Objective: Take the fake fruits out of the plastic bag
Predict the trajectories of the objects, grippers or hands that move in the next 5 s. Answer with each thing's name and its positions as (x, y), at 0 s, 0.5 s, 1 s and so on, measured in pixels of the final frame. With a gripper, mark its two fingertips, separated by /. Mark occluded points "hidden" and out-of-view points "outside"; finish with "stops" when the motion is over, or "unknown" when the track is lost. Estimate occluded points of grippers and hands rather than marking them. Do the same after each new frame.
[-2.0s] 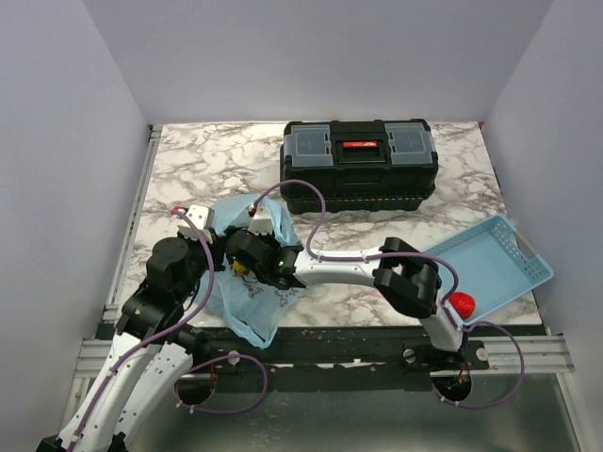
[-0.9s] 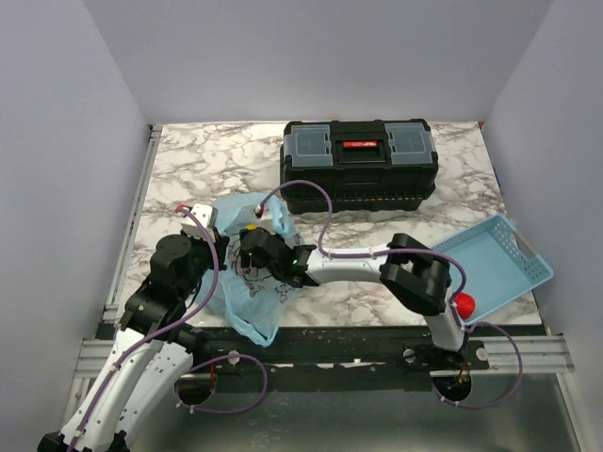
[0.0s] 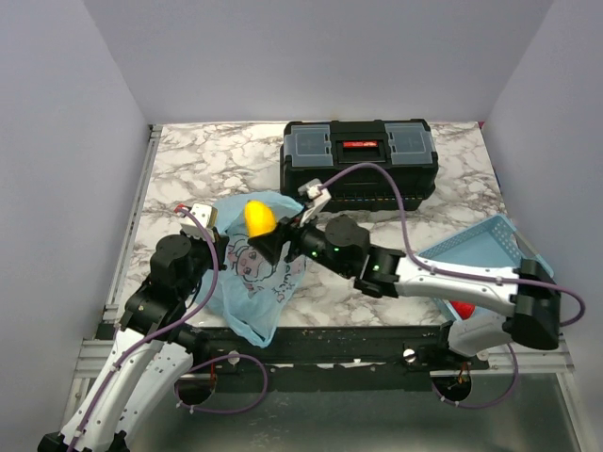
yellow fake mango: (259, 220) (365, 198) (459, 203) hidden hidden (458, 255) hidden (458, 255) stops
robot's right gripper: (252, 236)/(269, 226) (350, 203)/(373, 204) (437, 207)/(454, 223) (466, 238)/(478, 257) (462, 250)/(474, 276) (445, 208)/(465, 233) (316, 223)/(340, 219) (250, 245)/(268, 233) (271, 224)/(305, 210) (238, 225)/(258, 212) (245, 258)/(258, 251)

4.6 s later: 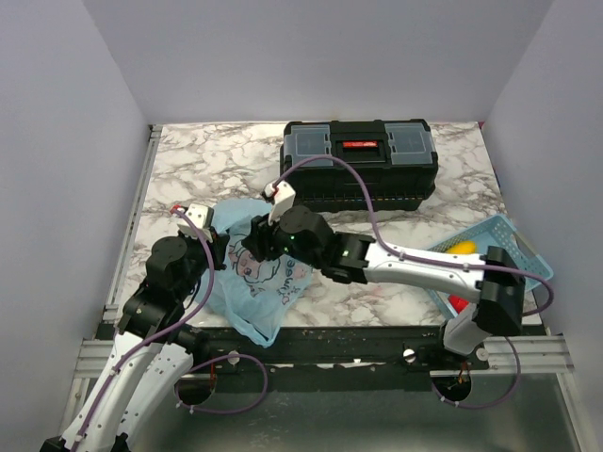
light blue plastic bag: (258, 266) (259, 266) (259, 266) (258, 265) (258, 265) (271, 265) (290, 264) (335, 275) (345, 283) (346, 290) (345, 285)
robot's left gripper: (228, 235)/(229, 235) (238, 237)/(238, 237) (243, 239)/(243, 239) (239, 237)/(240, 237) (232, 237)/(232, 237) (256, 219)/(257, 219) (305, 209)/(305, 209) (351, 221)/(351, 221) (326, 254)/(329, 257) (307, 254)/(319, 270) (315, 264)/(316, 264)
robot's right gripper: (243, 240)/(255, 233) (233, 262)/(251, 250) (222, 276)/(244, 258) (237, 260)/(243, 257) (245, 245)/(248, 243) (237, 260)/(247, 254) (264, 236)/(275, 233) (305, 244)/(318, 242) (333, 273)/(360, 269) (334, 276)/(365, 268) (326, 287)/(340, 280)

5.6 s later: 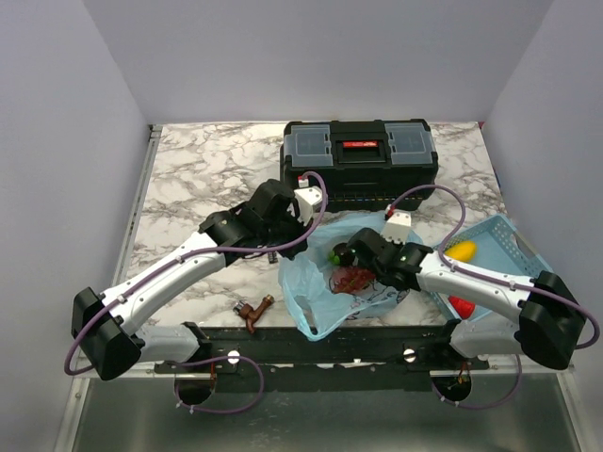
bunch of red fake grapes: (353, 280) (351, 282) (353, 280) (345, 267) (340, 260) (346, 243) (387, 228) (441, 240) (464, 263) (474, 272) (472, 277)
robot's left gripper: (307, 247)/(307, 247) (314, 260)/(314, 260) (316, 261)/(316, 261) (314, 259)/(314, 259) (311, 255)/(312, 256) (311, 254)/(311, 254) (310, 254)/(311, 254) (310, 254)/(311, 254) (309, 253)/(309, 254) (314, 258)/(314, 258) (316, 253)/(316, 253)
robot's right gripper: (367, 256)/(391, 262) (350, 264)/(380, 269) (360, 266)/(368, 268) (343, 255)/(351, 256) (330, 256)/(337, 254) (336, 236)/(341, 233) (401, 199)/(409, 202) (444, 225)/(452, 231) (481, 258)/(485, 266) (486, 260)/(492, 281) (483, 222)/(494, 255)

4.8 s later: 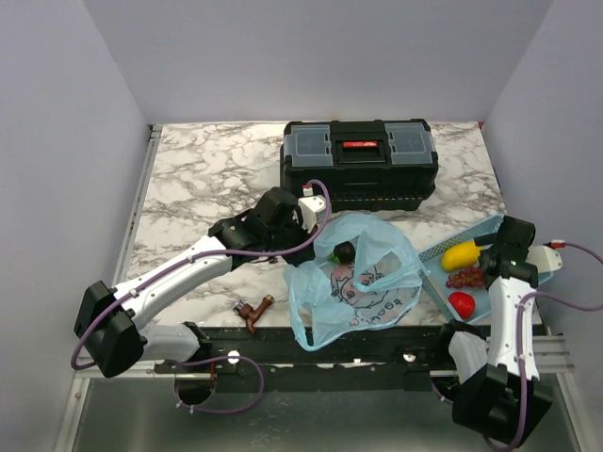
light blue plastic bag: (351, 279) (351, 277) (351, 277) (350, 277) (347, 275) (349, 269) stops
dark round fake fruit: (344, 252) (346, 251) (346, 250) hidden hidden hidden hidden hidden (346, 253) (371, 227) (392, 219)
robot's right gripper: (485, 247)/(494, 280) (458, 193)/(474, 217) (370, 202)/(384, 211) (324, 266)/(339, 265) (334, 253)/(352, 254) (331, 241)/(359, 244) (330, 240)/(350, 242) (333, 241)/(353, 242) (336, 259)/(353, 257) (361, 231)/(379, 229) (403, 216)/(426, 224)

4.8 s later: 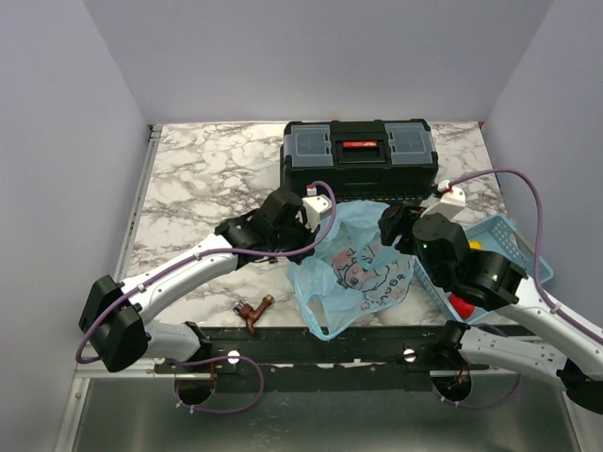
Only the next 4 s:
light blue plastic bag: (350, 266) (350, 266) (351, 268) (347, 270) (317, 268) (268, 258) (243, 253) (237, 245) (236, 243)
dark round fake fruit: (392, 219) hidden hidden hidden hidden hidden hidden hidden (491, 250)
robot's left gripper: (314, 252)/(314, 252) (314, 251)/(314, 251) (313, 248)/(313, 248) (311, 245)/(311, 245) (297, 229)/(297, 230) (226, 201)/(226, 201) (186, 204)/(187, 204) (158, 217)/(191, 194) (152, 176)/(195, 175)
robot's right gripper: (384, 219)/(407, 224) (440, 213)/(459, 228) (479, 237)/(491, 256) (486, 243)/(497, 261) (484, 231)/(502, 256) (467, 214)/(489, 238) (418, 210)/(444, 227) (385, 207)/(414, 219) (440, 164)/(475, 177)

